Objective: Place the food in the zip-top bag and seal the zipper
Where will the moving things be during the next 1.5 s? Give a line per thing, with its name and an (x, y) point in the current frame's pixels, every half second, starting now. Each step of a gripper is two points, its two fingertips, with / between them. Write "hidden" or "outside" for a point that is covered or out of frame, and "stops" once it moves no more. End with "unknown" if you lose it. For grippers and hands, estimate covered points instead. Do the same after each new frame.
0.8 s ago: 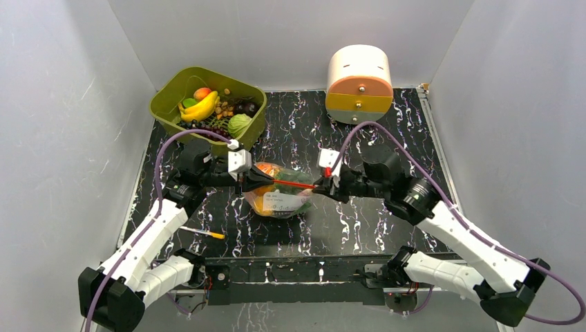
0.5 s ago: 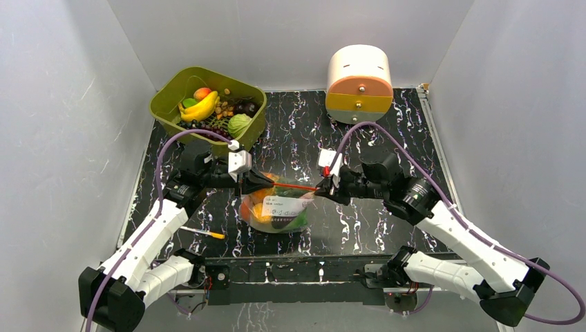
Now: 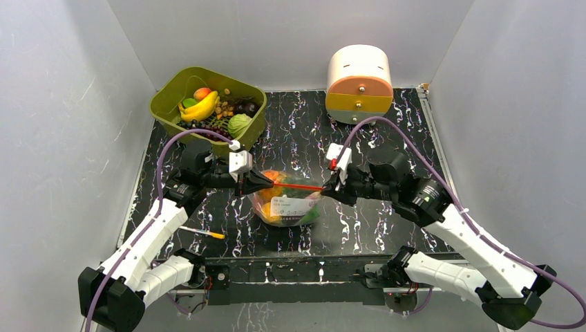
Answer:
clear zip-top bag of food: (285, 198) (285, 198) (286, 197) (296, 189)
robot's left gripper: (272, 184)/(272, 184) (272, 182)/(272, 182) (266, 157)/(271, 168) (259, 150)/(269, 166)
robot's right gripper: (323, 190)/(323, 189) (325, 193)/(325, 192) (332, 186)/(333, 186) (336, 174)/(354, 171)

